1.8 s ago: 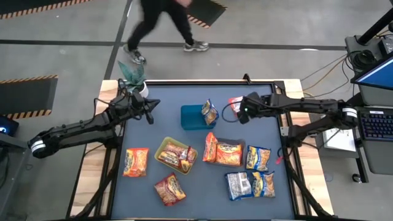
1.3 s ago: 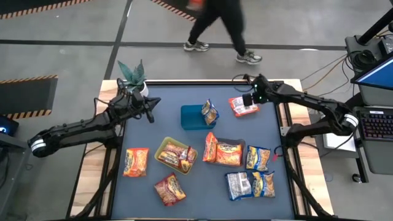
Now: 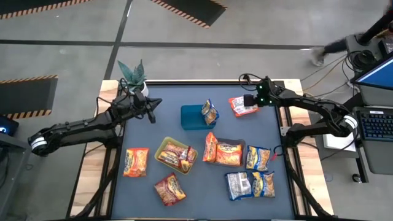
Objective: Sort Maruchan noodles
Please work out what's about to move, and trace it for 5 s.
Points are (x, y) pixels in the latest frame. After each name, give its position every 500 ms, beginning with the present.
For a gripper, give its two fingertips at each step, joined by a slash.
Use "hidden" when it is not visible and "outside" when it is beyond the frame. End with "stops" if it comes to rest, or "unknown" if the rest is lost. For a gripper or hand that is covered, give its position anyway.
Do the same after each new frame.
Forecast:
orange noodle packet with white back label: (243, 106) (243, 106) (242, 104) (240, 102) (236, 102) (231, 105) (228, 106) (227, 103) (226, 98) (224, 102) (223, 123)
robot's right gripper: (247, 101)/(253, 101) (247, 104)/(258, 104) (241, 104)/(249, 106) (240, 103)/(247, 105) (238, 103)/(244, 105) (237, 103)/(240, 103) (235, 102)/(237, 102) (235, 101)/(236, 101) (233, 97)/(234, 97) (234, 89)/(234, 89) (230, 120)/(230, 119)

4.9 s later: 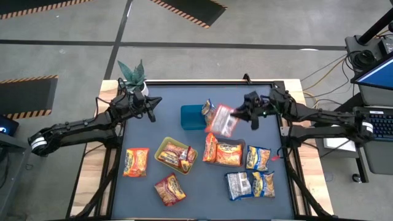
orange noodle packet with white back label: (222, 121) (226, 132) (228, 145) (227, 153) stops
robot's left gripper: (162, 98)/(162, 98) (162, 98)/(162, 98) (162, 98)/(162, 98) (162, 98)/(162, 98) (162, 98)/(162, 98) (162, 98)/(162, 98) (165, 103)/(165, 103) (168, 112)/(168, 112) (161, 134)/(161, 134) (158, 177)/(158, 177) (164, 185)/(168, 189)
robot's right gripper: (230, 114)/(230, 112) (230, 133)/(230, 131) (226, 142)/(226, 140) (226, 145)/(226, 144) (230, 159)/(231, 158) (227, 149)/(227, 147) (214, 136)/(214, 134) (222, 128)/(222, 126) (232, 125)/(231, 122) stops

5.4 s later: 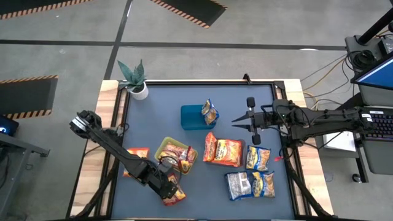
robot's left gripper: (165, 182)/(171, 188) (166, 185)/(172, 191) (167, 187)/(170, 190) (170, 191)/(171, 191) (173, 193)/(173, 193) (171, 192)/(171, 192) (164, 195)/(165, 197) (157, 183)/(164, 191) (155, 189)/(165, 194) (162, 190)/(172, 191) (161, 189)/(170, 190)

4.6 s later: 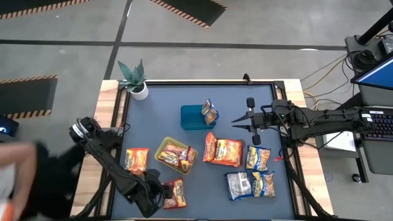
dark red noodle packet: (174, 194) (174, 195) (174, 195) (173, 195) (170, 193) (163, 179) (165, 169) (170, 162) (175, 154) (174, 152) (173, 151)
robot's left gripper: (161, 190)/(171, 191) (162, 190)/(171, 191) (164, 191)/(171, 192) (167, 190)/(168, 191) (166, 190)/(166, 190) (161, 176)/(161, 176) (159, 153)/(159, 153) (169, 146)/(169, 146) (171, 150)/(171, 150) (170, 149)/(172, 149) (168, 147)/(170, 150)

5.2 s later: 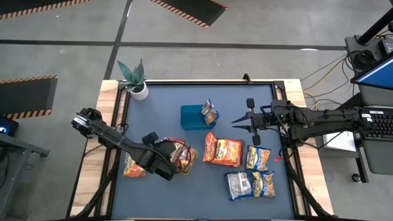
robot's left gripper: (167, 148)/(168, 150) (175, 148)/(176, 149) (170, 142)/(171, 143) (168, 142)/(169, 143) (167, 141)/(168, 143) (175, 144)/(175, 146) (166, 127)/(166, 128) (166, 127)/(167, 128) (169, 130)/(170, 131) stops
robot's right gripper: (232, 126)/(231, 124) (232, 126)/(231, 123) (232, 126)/(231, 123) (232, 126)/(231, 123) (232, 125)/(231, 123) (227, 132)/(227, 130) (224, 141)/(225, 140) (264, 156)/(265, 155) (265, 152)/(268, 151) (263, 158)/(274, 155) (258, 160)/(270, 158)

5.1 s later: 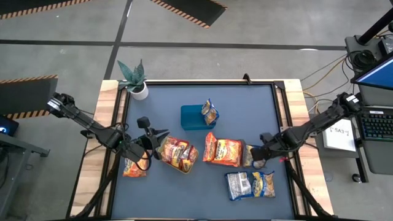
blue and yellow noodle packet: (254, 157) (250, 153) (249, 152) (248, 149) (248, 137) (245, 124) (240, 114) (235, 104) (210, 99) (197, 102) (206, 108)
robot's left gripper: (168, 130)/(169, 131) (168, 130)/(169, 131) (168, 130)/(169, 131) (168, 129)/(169, 131) (168, 127)/(168, 129) (168, 125)/(168, 127) (166, 116)/(167, 118) (163, 114)/(164, 115) (160, 112)/(161, 113) stops
robot's right gripper: (255, 159)/(266, 157) (248, 153)/(256, 152) (249, 153)/(253, 152) (250, 151)/(252, 150) (250, 139)/(251, 139) (250, 121)/(251, 120) (252, 109)/(253, 108) (238, 108)/(239, 106) (214, 102)/(215, 100) (197, 102)/(199, 100) (209, 104)/(211, 103)

